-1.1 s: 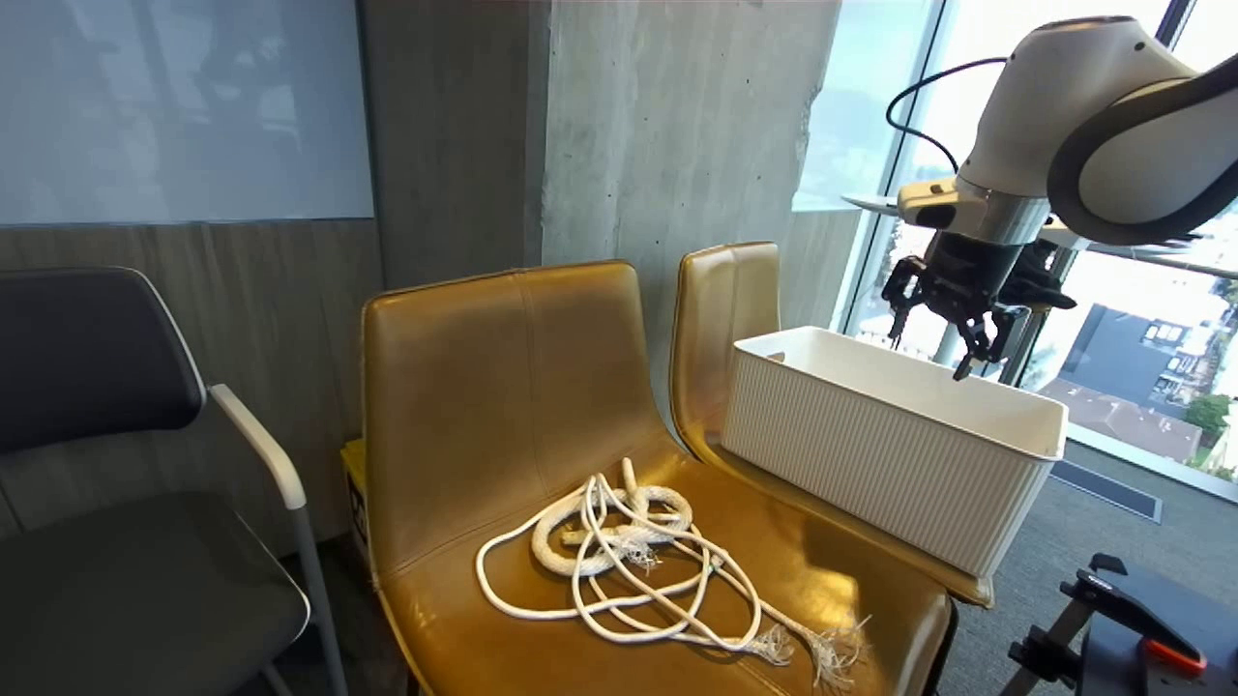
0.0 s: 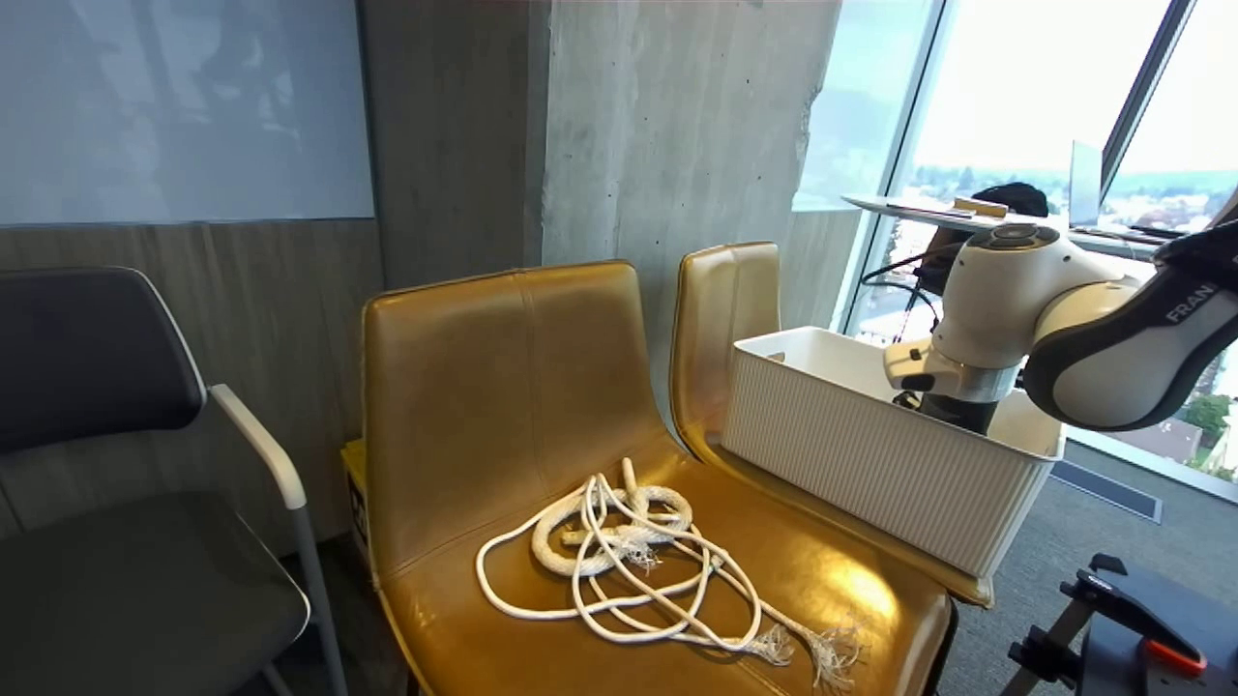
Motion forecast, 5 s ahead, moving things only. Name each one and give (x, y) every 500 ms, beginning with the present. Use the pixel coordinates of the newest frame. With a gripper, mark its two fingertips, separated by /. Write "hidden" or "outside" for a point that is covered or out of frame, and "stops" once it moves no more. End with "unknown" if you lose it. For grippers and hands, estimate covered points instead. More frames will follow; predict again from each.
thick white rope: hidden hidden hidden hidden hidden hidden hidden hidden hidden (872, 391) (813, 347)
gripper: (904, 458)/(965, 497) (860, 413)/(909, 451) (842, 397)/(886, 434) (832, 393)/(871, 429) (831, 410)/(871, 445) (845, 430)/(870, 452) (855, 437)/(861, 442) (844, 437)/(850, 442) (826, 390)/(833, 395) (817, 340)/(824, 347) (768, 273)/(776, 281)

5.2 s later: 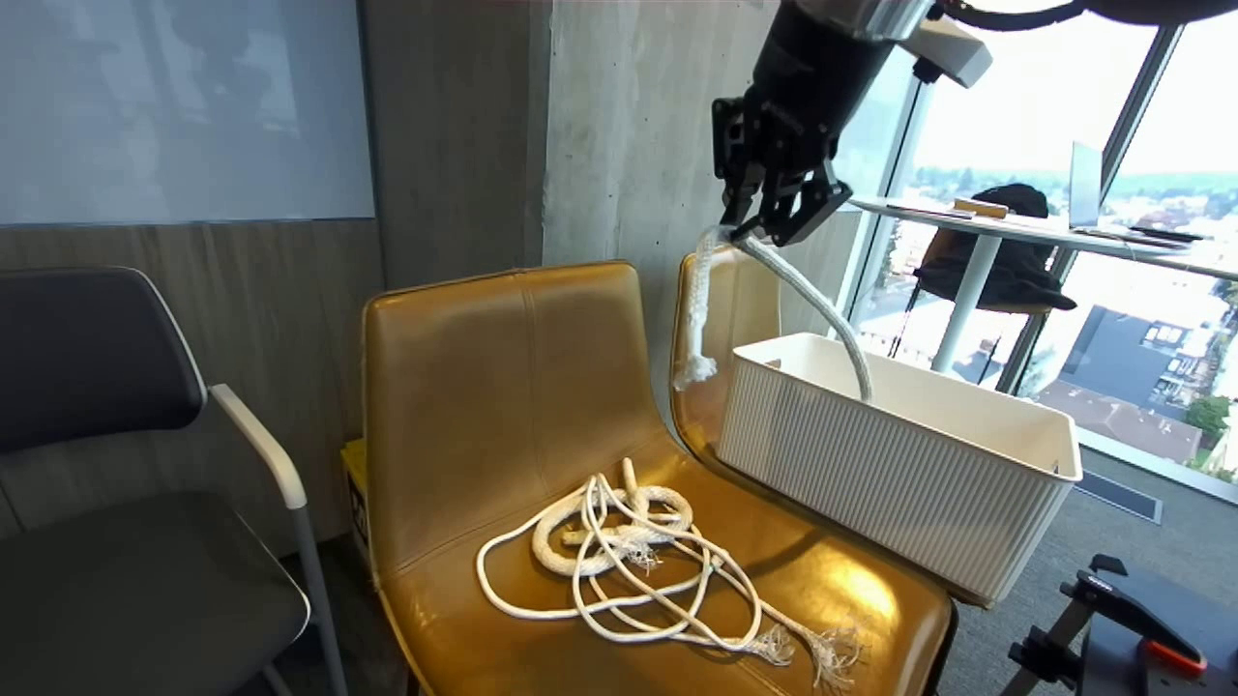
thick white rope: (783, 325) (655, 312) (527, 299) (406, 366) (464, 441) (575, 474) (631, 494) (666, 511) (697, 554) (704, 609) (704, 609)
gripper: (726, 234)/(734, 243) (611, 170)/(621, 181) (474, 178)/(484, 190) (333, 217)/(344, 231) (380, 284)/(389, 296) (567, 307)/(574, 315) (624, 367)/(631, 375) (670, 383)/(677, 394) (729, 363)/(748, 390) (704, 324)/(751, 394) (702, 316)/(754, 392)

